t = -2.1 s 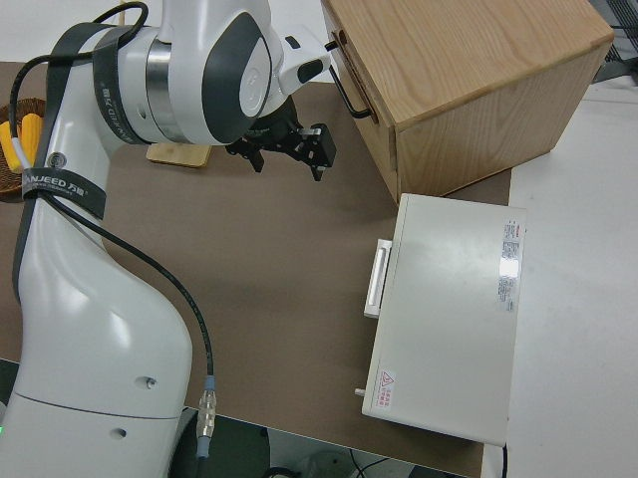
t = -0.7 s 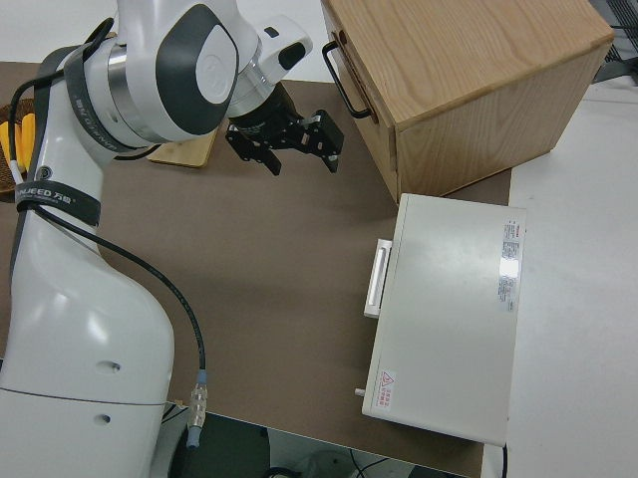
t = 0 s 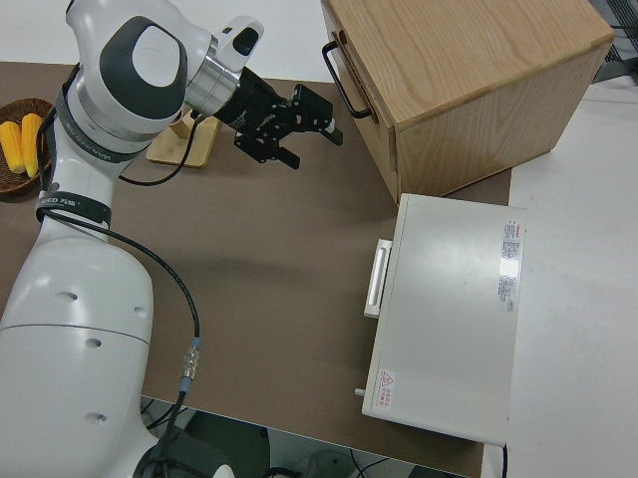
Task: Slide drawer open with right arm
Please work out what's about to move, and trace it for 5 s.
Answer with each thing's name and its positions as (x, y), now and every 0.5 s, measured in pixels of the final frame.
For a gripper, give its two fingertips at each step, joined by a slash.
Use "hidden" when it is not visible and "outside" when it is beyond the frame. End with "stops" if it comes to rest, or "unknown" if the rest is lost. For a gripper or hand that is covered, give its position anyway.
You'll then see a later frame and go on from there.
wooden drawer with black handle: (429, 60) (429, 60) (429, 60) (429, 60) (429, 60) (429, 60) (429, 60) (429, 60) (426, 61) (420, 63) (408, 68)
robot's right gripper: (342, 142)/(301, 164) (331, 111)/(306, 143) (334, 83)/(319, 122) (322, 59)/(322, 100) (325, 51)/(330, 91) (331, 54)/(335, 92) (337, 59)/(340, 95) (349, 61)/(351, 94) (353, 75)/(353, 83) (351, 77)/(351, 84) (333, 84)/(334, 91)

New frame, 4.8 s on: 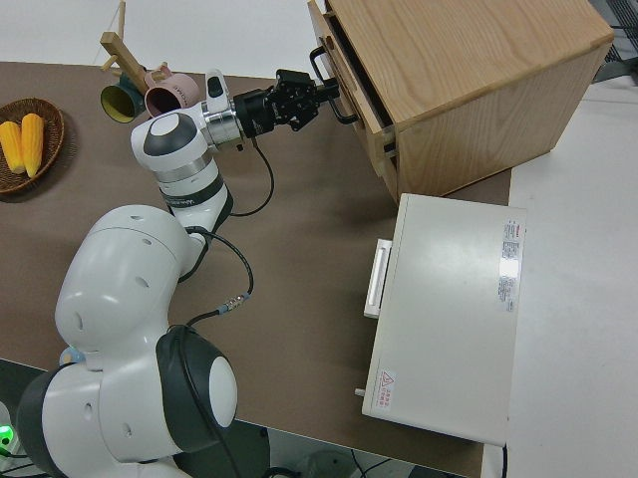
wooden drawer with black handle: (417, 65) (394, 73) (369, 83) (343, 93) (321, 101) (302, 108) (292, 111) stops
small green carton: hidden (386, 97) (365, 104) (340, 114) (318, 122) (298, 129) (288, 132) stops
robot's right gripper: (340, 81)/(341, 88) (316, 91)/(318, 97) (287, 103)/(289, 109) (262, 114)/(264, 120) (240, 122)/(243, 129) (220, 129)/(223, 136) (209, 132)/(213, 139) (206, 131)/(209, 137) (186, 120)/(197, 140) (164, 109)/(185, 143) (167, 115)/(186, 147)

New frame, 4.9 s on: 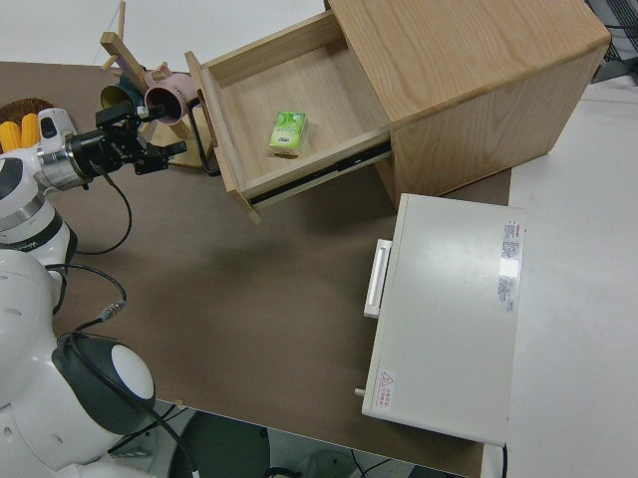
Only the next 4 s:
robot's right gripper: (165, 112)/(186, 145) (166, 123)/(174, 154) (176, 144)/(157, 166) (207, 159)/(164, 159) (266, 157)/(210, 148) (314, 166)/(256, 157) (327, 168)/(271, 157) (336, 170)/(282, 159) (336, 176)/(283, 164)

